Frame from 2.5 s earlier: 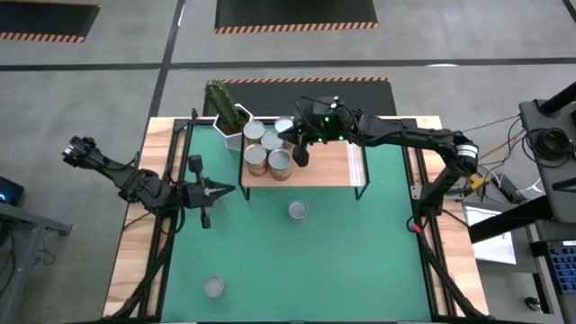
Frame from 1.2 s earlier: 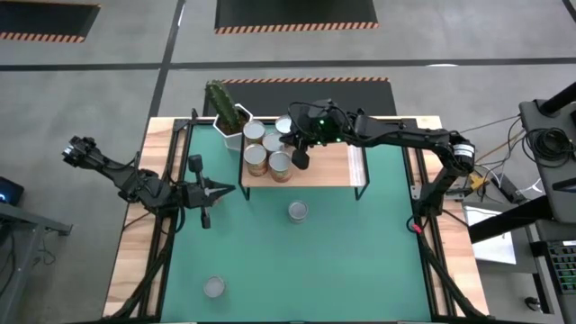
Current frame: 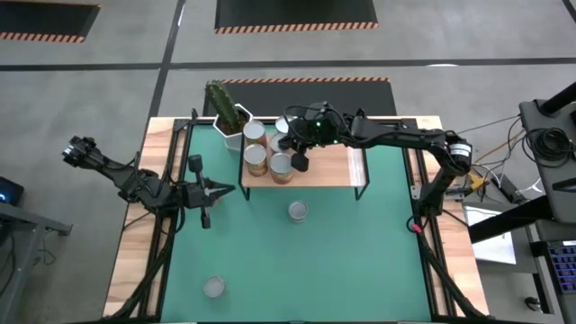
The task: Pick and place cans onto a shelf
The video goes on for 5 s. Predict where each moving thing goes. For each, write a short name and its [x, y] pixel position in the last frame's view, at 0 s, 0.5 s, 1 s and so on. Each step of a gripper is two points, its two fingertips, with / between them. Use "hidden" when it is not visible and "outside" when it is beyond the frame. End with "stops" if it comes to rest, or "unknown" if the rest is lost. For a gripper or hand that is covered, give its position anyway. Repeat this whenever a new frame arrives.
robot's right gripper: [279, 142]/[279, 142] [279, 139]/[279, 139] [283, 143]/[283, 143] [282, 140]/[282, 140] [302, 125]/[302, 125] [300, 121]/[300, 121] [296, 124]/[296, 124] [299, 124]/[299, 124] [297, 143]/[297, 143] stops

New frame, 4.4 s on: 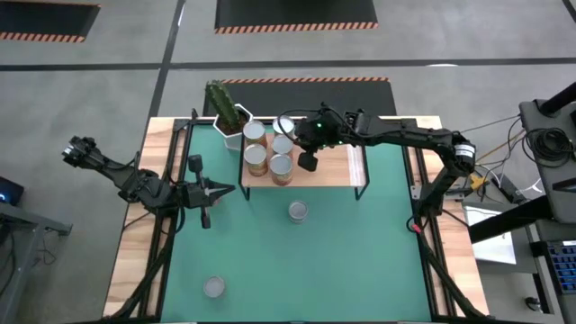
robot's left gripper: [235, 187]/[235, 187] [235, 187]/[235, 187] [236, 184]/[236, 184] [246, 161]/[246, 161] [256, 158]/[256, 158] [255, 151]/[255, 151] [256, 153]/[256, 153] [257, 155]/[257, 155] [256, 158]/[256, 158] [256, 159]/[256, 159] [260, 165]/[260, 165]
robot's right gripper: [294, 142]/[294, 142] [295, 141]/[295, 141] [306, 151]/[306, 151] [319, 160]/[319, 160] [324, 162]/[324, 162] stops

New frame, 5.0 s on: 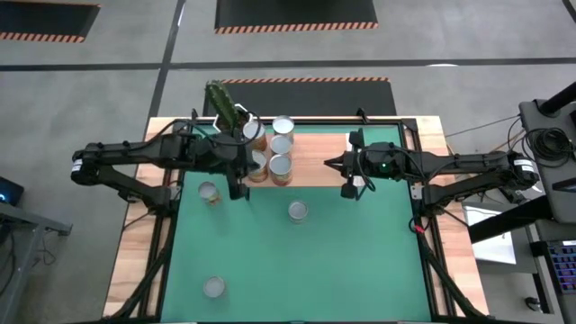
robot's left gripper: [260, 165]/[260, 165] [253, 132]/[253, 132] [258, 125]/[258, 125] [258, 130]/[258, 130] [258, 134]/[258, 134] [258, 129]/[258, 129] [260, 134]/[260, 134] [257, 136]/[257, 136] [258, 139]/[258, 139] [260, 136]/[260, 136] [264, 186]/[264, 186]

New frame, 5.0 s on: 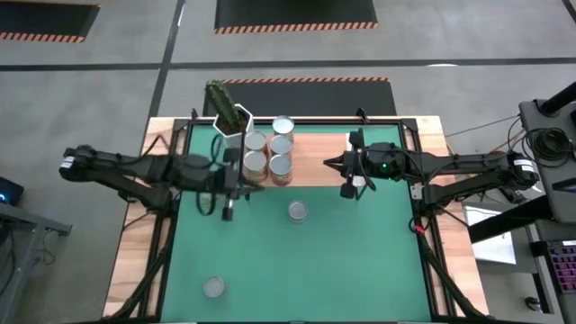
robot's left gripper: [264, 186]/[264, 186] [251, 195]/[251, 195] [248, 187]/[248, 187] [248, 187]/[248, 187] [248, 187]/[248, 187] [248, 187]/[248, 187] [248, 187]/[248, 187] [248, 187]/[248, 187] [248, 187]/[248, 187] [247, 186]/[247, 186] [244, 185]/[244, 185]
robot's right gripper: [323, 162]/[323, 162] [321, 158]/[321, 158] [307, 171]/[307, 171] [294, 171]/[294, 171] [294, 172]/[294, 172] [293, 172]/[293, 172] [293, 172]/[293, 172] [292, 172]/[292, 172] [292, 172]/[292, 172] [299, 150]/[299, 150] [297, 128]/[297, 128]

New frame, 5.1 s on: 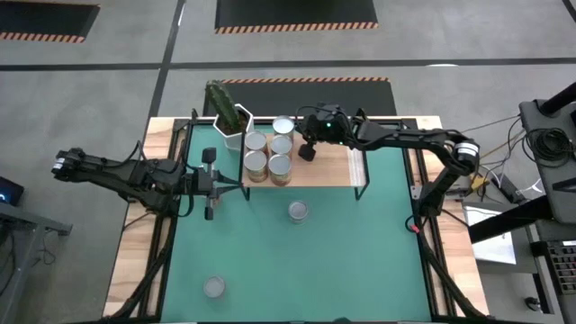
robot's left gripper: [244, 185]/[244, 185] [244, 185]/[244, 185] [244, 185]/[244, 185] [244, 185]/[244, 185] [244, 186]/[244, 186] [248, 201]/[248, 201] [248, 238]/[248, 238] [251, 239]/[251, 239] [252, 223]/[252, 223] stops
robot's right gripper: [296, 128]/[296, 128] [294, 127]/[294, 127] [293, 127]/[293, 127] [298, 127]/[298, 127] [303, 169]/[303, 169] [305, 210]/[305, 210] [310, 230]/[310, 230] [315, 234]/[315, 234] [311, 228]/[311, 226] [304, 229]/[312, 214] [298, 226]/[309, 208]

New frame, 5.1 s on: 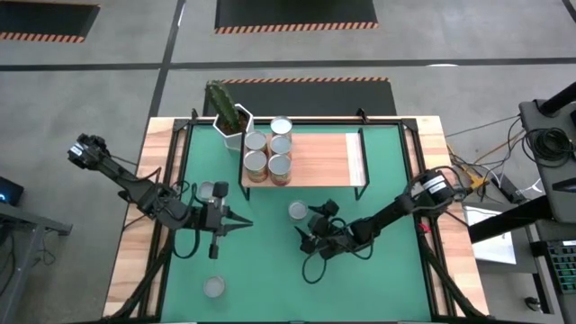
silver tin can: [298, 212] [295, 214] [303, 206] [313, 177] [313, 148] stops
robot's left gripper: [253, 224]/[253, 224] [253, 221]/[253, 221] [251, 209]/[251, 209] [251, 209]/[251, 209] [251, 209]/[251, 209] [251, 209]/[251, 209] [251, 209]/[251, 209] [251, 209]/[251, 209] [241, 181]/[241, 181] [199, 190]/[199, 190] [201, 190]/[202, 190]
robot's right gripper: [296, 225]/[307, 207] [295, 221]/[302, 209] [294, 225]/[300, 211] [314, 181]/[322, 169] [310, 153]/[319, 141] [306, 155]/[316, 144] [306, 155]/[317, 143] [307, 156]/[320, 140] [317, 179]/[326, 159] stops

